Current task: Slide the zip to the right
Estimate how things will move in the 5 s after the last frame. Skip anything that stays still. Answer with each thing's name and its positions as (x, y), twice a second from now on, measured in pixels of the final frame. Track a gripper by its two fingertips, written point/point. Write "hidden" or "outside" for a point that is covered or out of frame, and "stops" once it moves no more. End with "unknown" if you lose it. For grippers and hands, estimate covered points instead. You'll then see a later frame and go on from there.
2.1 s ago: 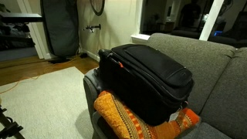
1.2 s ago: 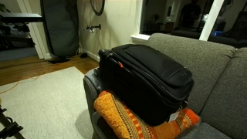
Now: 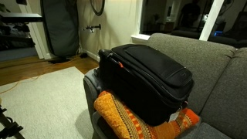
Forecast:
gripper: outside/(22, 3) (47, 7)/(39, 11) (65, 17)/(55, 18) (74, 20)/(63, 21) (75, 23)/(65, 23) (80, 31)/(70, 30) (84, 39)/(74, 36) (86, 47)/(77, 43) (91, 48)/(82, 44) (95, 50)/(86, 46) (97, 51)/(89, 48)

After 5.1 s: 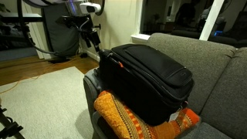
gripper: (98, 51)/(90, 47) (102, 51)/(95, 48) (101, 54)/(95, 51) (103, 56)/(97, 53) (107, 56)/(101, 53) (106, 58)/(99, 54) (104, 58)/(98, 55) (105, 58)/(99, 55) (106, 58)/(101, 54) stops

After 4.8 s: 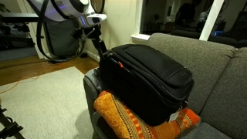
gripper: (106, 58)/(102, 55) (107, 57)/(101, 53) (108, 58)/(103, 54) (109, 58)/(104, 54) (109, 58)/(105, 56) (110, 59)/(107, 57) (110, 60)/(109, 59) (111, 60)/(111, 60) (115, 62)/(115, 62) (117, 64)/(115, 62) (113, 63)/(108, 60)

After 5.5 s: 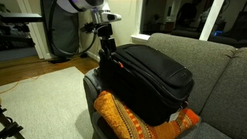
gripper: (114, 59)/(108, 57) (115, 56)/(109, 54) (112, 58)/(106, 55) (112, 60)/(106, 57) (113, 60)/(106, 57) (112, 61)/(107, 58) (110, 61)/(109, 61) stops

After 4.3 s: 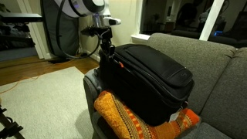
gripper: (111, 62)/(110, 61) (111, 62)/(110, 61) (113, 62)/(112, 62) (115, 64)/(114, 63) (118, 64)/(113, 62) (118, 61)/(109, 58) (115, 59)/(107, 57) (116, 57)/(107, 55) (116, 57)/(108, 55) (116, 58)/(108, 56) (119, 61)/(110, 59)

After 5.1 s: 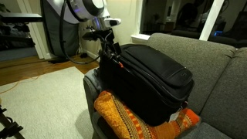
gripper: (119, 61)/(110, 59) (118, 63)/(110, 60) (116, 66)/(110, 64) (114, 62)/(108, 61) (113, 58)/(104, 56) (115, 62)/(106, 59) (111, 59)/(103, 55) (113, 58)/(104, 54) (116, 58)/(107, 54) (115, 58)/(111, 56) (114, 57)/(111, 56)

